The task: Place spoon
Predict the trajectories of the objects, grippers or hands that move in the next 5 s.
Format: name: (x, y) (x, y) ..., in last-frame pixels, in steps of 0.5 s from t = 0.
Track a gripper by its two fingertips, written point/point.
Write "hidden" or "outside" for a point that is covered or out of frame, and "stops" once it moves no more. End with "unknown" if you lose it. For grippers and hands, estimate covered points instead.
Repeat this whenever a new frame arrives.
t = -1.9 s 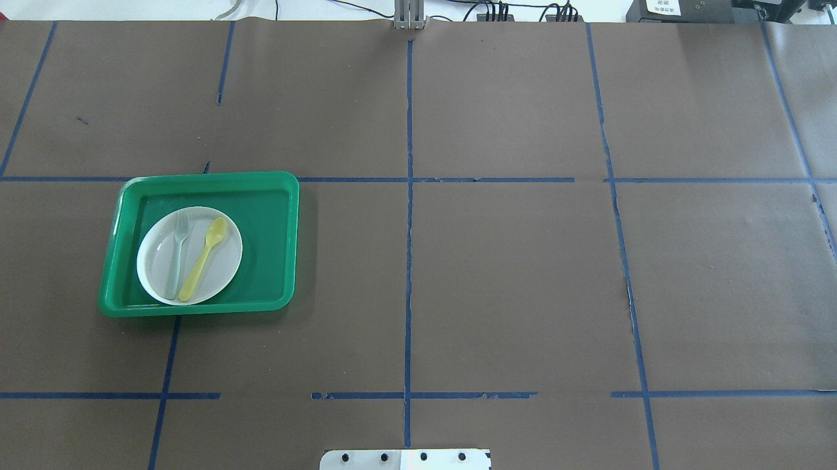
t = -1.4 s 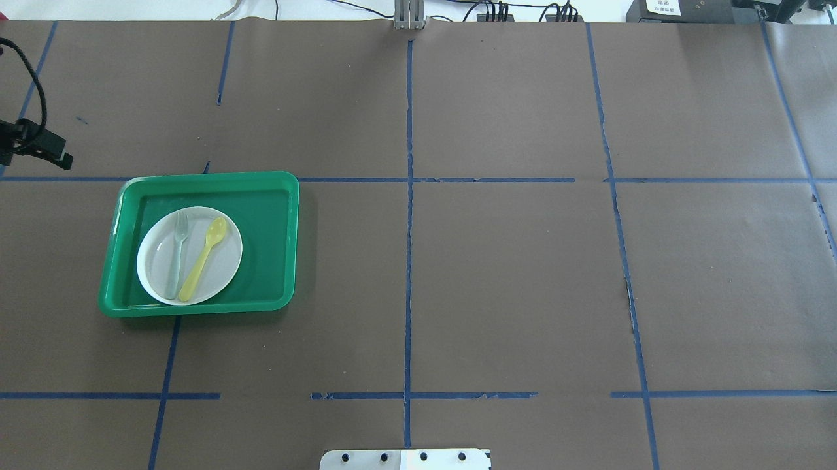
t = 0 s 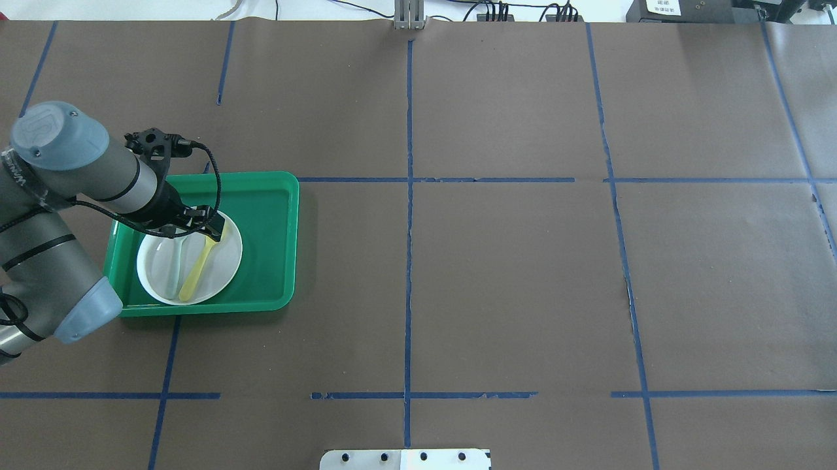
yellow plastic spoon: (204, 257) (204, 257) (204, 257) (204, 257) (204, 257) (204, 256) (187, 247) (175, 217) (222, 221) (246, 239) (261, 256)
robot's left gripper: (174, 233)/(218, 237) (187, 247)/(223, 250) (190, 249)/(224, 252) (191, 251)/(223, 254) (193, 253)/(220, 256) (203, 254)/(210, 255) (189, 244)/(196, 245) (172, 212)/(180, 212) (222, 217)/(231, 216) (250, 239)/(257, 238) (260, 255)/(267, 255)

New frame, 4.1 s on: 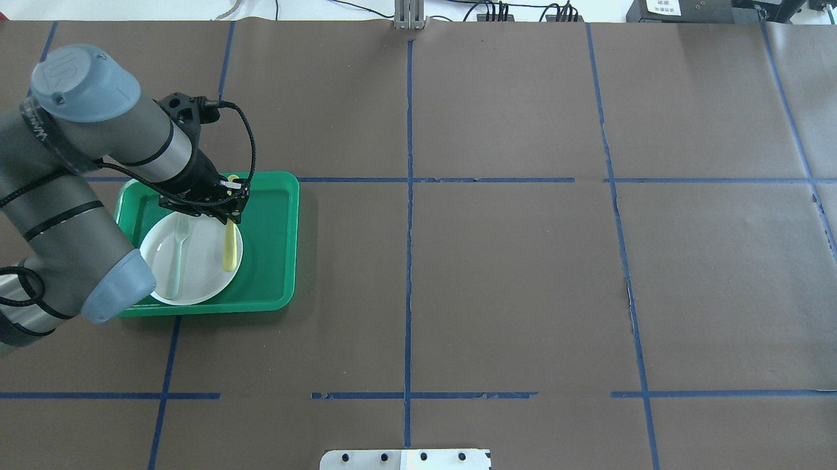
yellow plastic spoon: (232, 222) (249, 243) (262, 256) (266, 255) stops
robot's left gripper: (230, 220)/(238, 219) (252, 244)/(260, 243) (261, 255)/(268, 255) (265, 254)/(272, 254) (252, 251)/(283, 249) (224, 208)/(264, 205) (134, 134)/(188, 138) outside outside outside outside

